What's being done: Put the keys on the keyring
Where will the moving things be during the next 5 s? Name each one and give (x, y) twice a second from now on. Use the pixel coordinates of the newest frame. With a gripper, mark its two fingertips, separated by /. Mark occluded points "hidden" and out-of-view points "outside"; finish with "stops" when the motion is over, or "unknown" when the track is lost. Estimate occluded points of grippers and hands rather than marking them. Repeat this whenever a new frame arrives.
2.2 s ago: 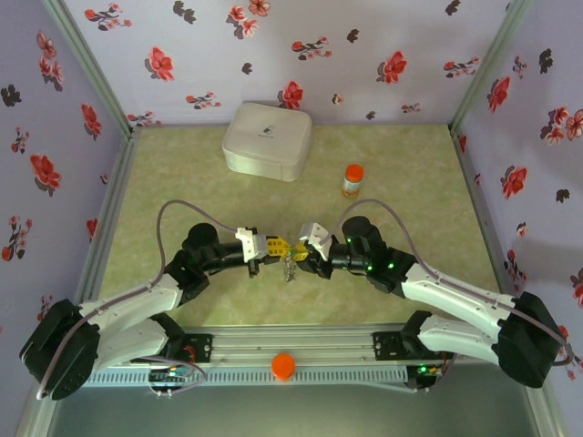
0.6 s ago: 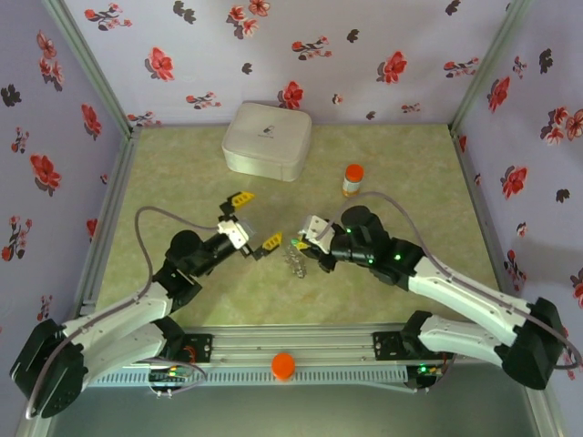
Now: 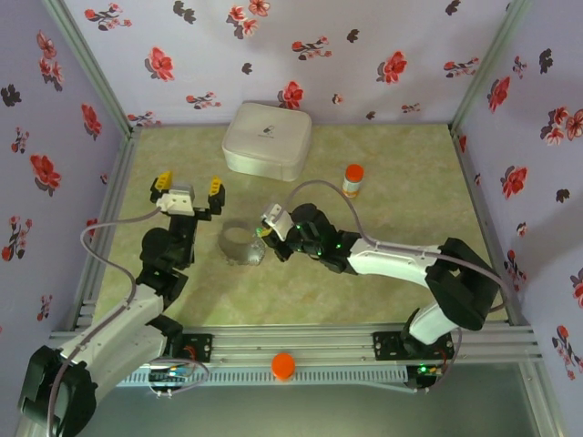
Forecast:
metal keyring plate with small rings: (240, 243) (262, 252) (267, 257) (268, 257) (268, 257) (268, 257) (268, 257) (268, 257) (271, 255) (280, 252) (291, 253)
key with green tag: (261, 232) hidden hidden (294, 269) (296, 269) hidden hidden hidden hidden hidden hidden
robot's left gripper: (174, 172)/(214, 176) (183, 175)/(222, 179) (187, 176)/(225, 182) (190, 177)/(227, 183) (215, 181)/(248, 185) (237, 200)/(267, 203) (238, 203)/(268, 204) (238, 202)/(268, 203) (237, 200)/(267, 202) (225, 183)/(256, 196) (253, 209)/(263, 223)
robot's right gripper: (263, 233)/(263, 232) (296, 258)/(296, 257) (298, 277)/(300, 266) (291, 248)/(301, 235) (301, 235)/(312, 233) (282, 273)/(291, 273) (283, 281)/(290, 282) (285, 279)/(289, 280) (290, 276)/(290, 276) (298, 248)/(298, 247) (300, 245)/(300, 245)

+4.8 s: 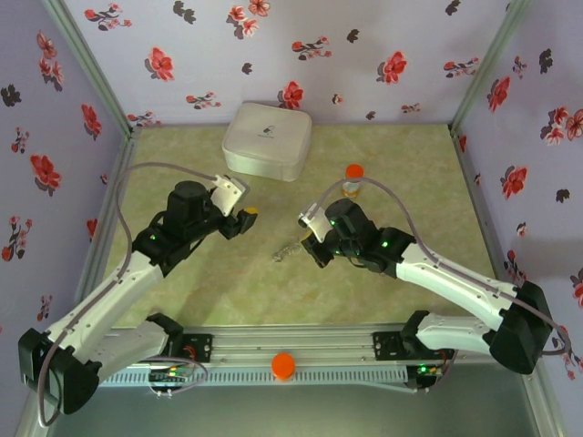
metal keyring plate with small rings: (293, 247) (287, 261) (280, 258) (279, 260) (279, 264) (283, 265) (281, 265) (280, 263) (280, 258) stops
robot's left gripper: (239, 194)/(255, 209) (271, 232)/(274, 242) (284, 246)/(284, 254) (283, 247)/(284, 254) (283, 253)/(283, 254) (279, 251)/(279, 252) (278, 248)/(278, 249) stops
robot's right gripper: (303, 240)/(304, 240) (295, 250)/(295, 250) (290, 246)/(291, 246) (288, 250)/(288, 249) (285, 254)/(285, 253) (296, 254)/(298, 243) (290, 261)/(293, 245) (286, 261)/(287, 244) (287, 272)/(288, 255) (287, 273)/(288, 258) (287, 246)/(288, 239)

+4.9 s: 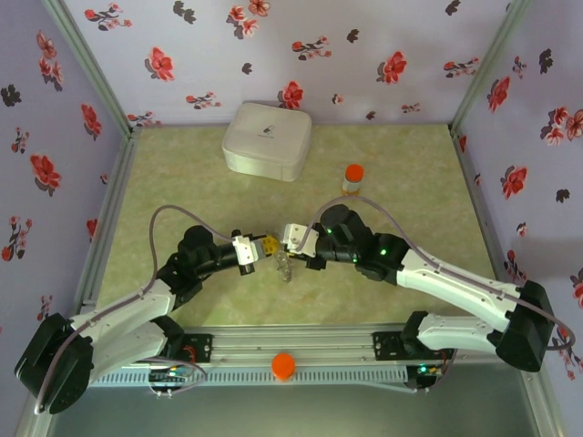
robot's right gripper: (288, 247)/(290, 239) (284, 247)/(285, 242) (284, 248)/(284, 248) (283, 250)/(283, 249) (299, 242)/(306, 228) (316, 233)/(328, 231) (311, 236)/(321, 234) (312, 238)/(320, 237) (312, 236)/(317, 235) stops

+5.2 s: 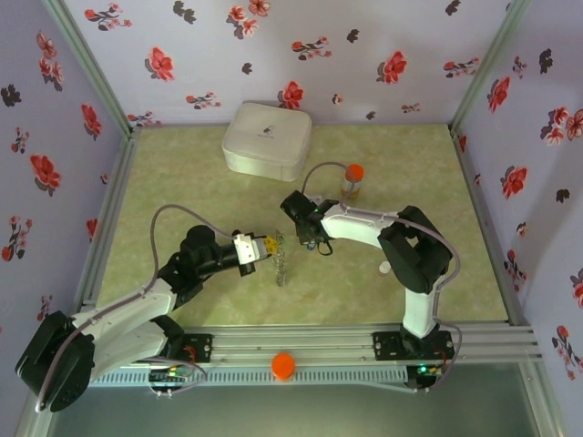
key with green tag: (281, 244) (282, 243) (283, 242) (285, 241) (292, 235) (291, 241) stops
key with blue tag: (311, 243) (311, 243) hidden hidden hidden (297, 245) (294, 244) (292, 244) (291, 242) (293, 239) (295, 237)
robot's left gripper: (278, 244)/(278, 245) (278, 244)/(278, 245) (278, 244)/(278, 245) (281, 242)/(281, 243) (286, 236)/(287, 237) (288, 239)/(288, 239) (288, 239)/(288, 240) (288, 243)/(288, 244) (287, 242)/(287, 242) (285, 238)/(285, 239) (285, 237)/(285, 238)
robot's right gripper: (314, 232)/(318, 232) (315, 233)/(318, 233) (317, 233)/(318, 233) (317, 219)/(318, 219) (305, 233)/(305, 232) (299, 237)/(300, 237) (295, 239)/(295, 239) (294, 239)/(294, 238) (294, 238)/(294, 238) (293, 233)/(293, 233) (294, 233)/(294, 232)

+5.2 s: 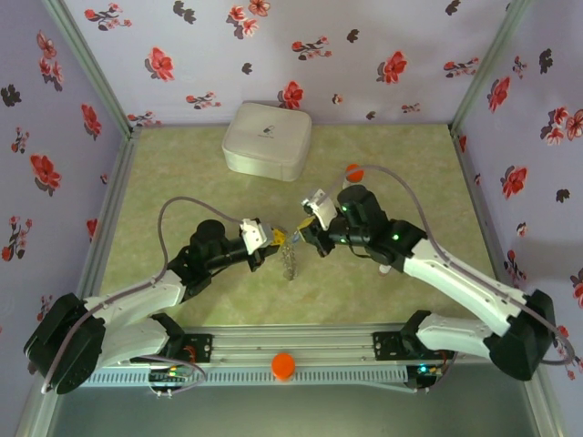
robot's right gripper: (300, 228)/(300, 228) (302, 230)/(303, 229) (301, 231)/(301, 230) (295, 236)/(295, 235) (295, 235)/(295, 234) (296, 232)/(296, 231) (296, 235)/(296, 234) (296, 237)/(296, 237) (294, 242)/(294, 241) (294, 245)/(294, 244) (295, 251)/(294, 244)

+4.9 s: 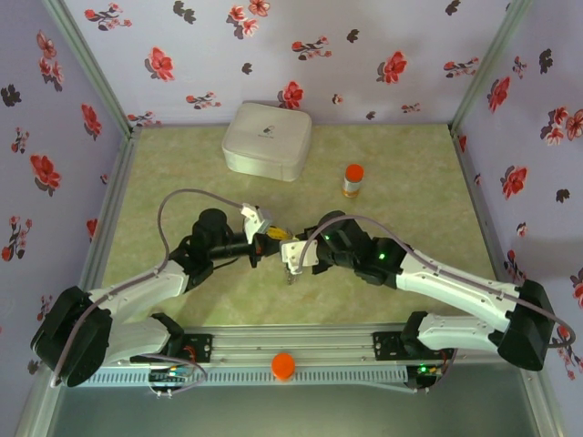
robot's right gripper: (295, 244)/(295, 243) (301, 251)/(302, 239) (302, 247)/(306, 235) (298, 242)/(300, 235) (298, 240)/(299, 237) (297, 241)/(299, 237) (297, 243)/(299, 235) (297, 238)/(297, 237) (296, 242)/(297, 241) (293, 248)/(293, 247) (298, 253)/(300, 243)

